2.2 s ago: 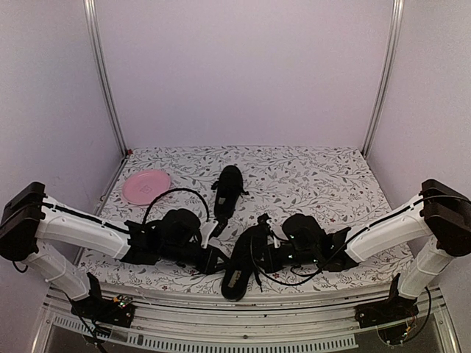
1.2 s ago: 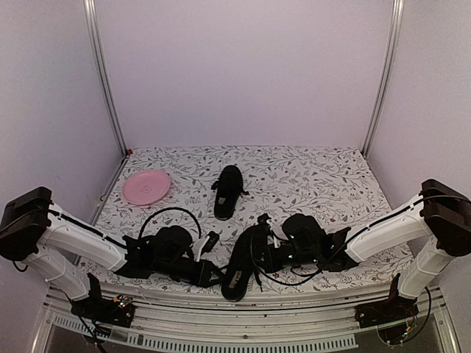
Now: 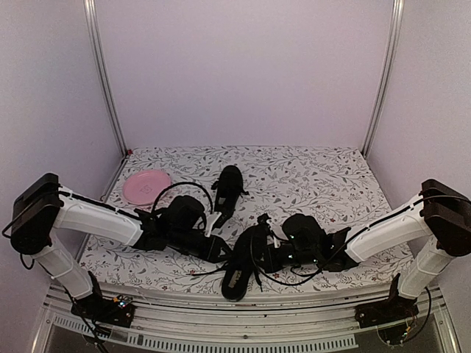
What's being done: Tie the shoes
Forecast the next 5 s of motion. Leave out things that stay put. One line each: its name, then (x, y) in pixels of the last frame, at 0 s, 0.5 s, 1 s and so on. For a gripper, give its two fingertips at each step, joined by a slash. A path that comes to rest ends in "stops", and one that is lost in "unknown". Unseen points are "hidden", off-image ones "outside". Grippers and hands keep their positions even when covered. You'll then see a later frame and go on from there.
robot's left gripper: (230, 255)/(234, 256) (234, 253)/(234, 253) (236, 253)/(236, 253) (235, 257)/(235, 257) (237, 260)/(237, 260) (222, 246)/(229, 248) (220, 253)/(226, 253) (229, 254)/(233, 254) (231, 253)/(235, 253) (224, 254)/(230, 254) (225, 258)/(230, 257)
robot's right gripper: (250, 260)/(250, 260) (248, 261)/(248, 261) (239, 259)/(239, 259) (233, 262)/(234, 261) stops

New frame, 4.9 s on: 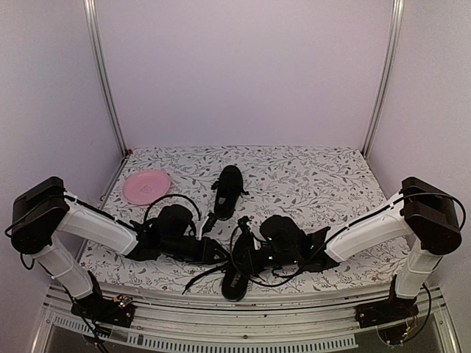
robot's left gripper: (225, 258)/(230, 257) (228, 255)/(233, 254) (228, 255)/(233, 254) (231, 256)/(236, 255) stops
robot's right gripper: (233, 261)/(233, 261) (233, 261)/(234, 261) (233, 261)/(234, 261) (233, 261)/(234, 261) (234, 262)/(234, 262) (234, 263)/(234, 263) (235, 263)/(236, 263) (240, 252)/(249, 249) (241, 258)/(249, 255) (243, 263)/(243, 263) (242, 263)/(242, 263)

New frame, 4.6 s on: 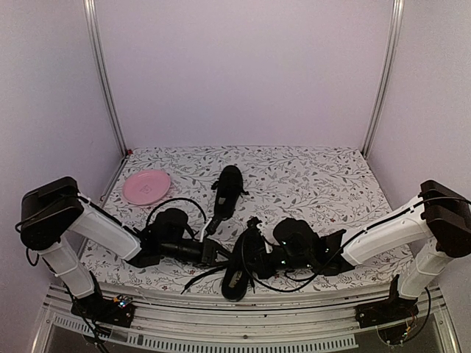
robot's right gripper: (243, 263)/(243, 263) (242, 263)/(242, 263) (240, 263)/(241, 263) (240, 263)/(241, 263) (240, 263)/(241, 263) (240, 263)/(240, 263) (241, 264)/(242, 264) (241, 260)/(247, 257) (228, 264)/(242, 253) (223, 277)/(235, 264) (230, 268)/(234, 265)

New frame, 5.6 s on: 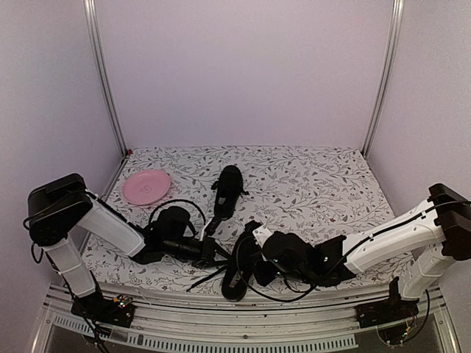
robot's left gripper: (233, 260)/(233, 260) (228, 255)/(229, 255) (231, 252)/(235, 250) (232, 252)/(235, 251) (236, 255)/(239, 253) (240, 254)/(243, 252) (242, 256)/(245, 254) (243, 255)/(243, 255) (233, 251)/(233, 251) (228, 254)/(228, 254) (226, 256)/(226, 256)
robot's right gripper: (248, 260)/(249, 259) (248, 258)/(248, 258) (246, 258)/(246, 258) (249, 262)/(249, 261) (248, 261)/(249, 261) (248, 262)/(248, 262) (248, 260)/(248, 260) (248, 260)/(248, 260) (254, 256)/(254, 256) (258, 252)/(258, 251) (259, 243)/(259, 243)

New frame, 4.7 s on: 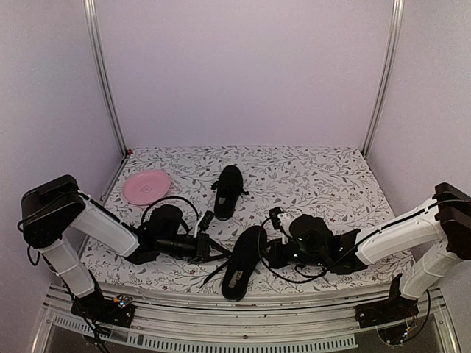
robot's left gripper: (228, 254)/(228, 254) (225, 257)/(225, 257) (222, 259)/(222, 259) (221, 231)/(230, 234) (238, 241)/(243, 249) (246, 245)/(249, 251) (247, 244)/(250, 250) (230, 232)/(239, 235) (229, 245)/(237, 244) (234, 252)/(240, 250) (238, 251)/(240, 251)
robot's right gripper: (259, 249)/(259, 249) (261, 245)/(261, 245) (263, 242)/(263, 242) (248, 238)/(249, 238) (253, 238)/(263, 236) (257, 255)/(262, 251) (252, 253)/(253, 253) (263, 261)/(263, 260) (270, 265)/(271, 265) (258, 239)/(268, 236) (249, 240)/(258, 238)

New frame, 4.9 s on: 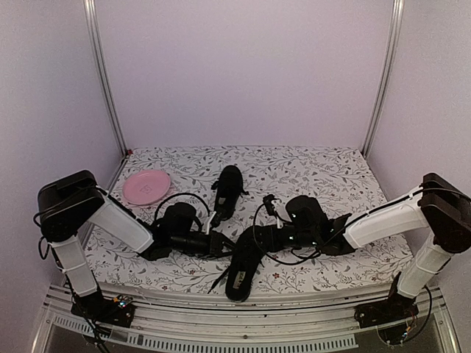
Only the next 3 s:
black lace-up shoe: (246, 263) (246, 263) (248, 261) (251, 260) (262, 261) stops
robot's left gripper: (237, 251)/(240, 250) (239, 251)/(240, 251) (236, 255)/(236, 255) (226, 257)/(226, 257) (220, 262)/(220, 262) (221, 249)/(231, 248) (179, 203)/(192, 201)
robot's right gripper: (249, 239)/(259, 237) (245, 244)/(253, 241) (257, 237)/(257, 237) (264, 236)/(264, 236) (272, 235)/(272, 235) (266, 226)/(280, 223) (298, 217)/(319, 217)

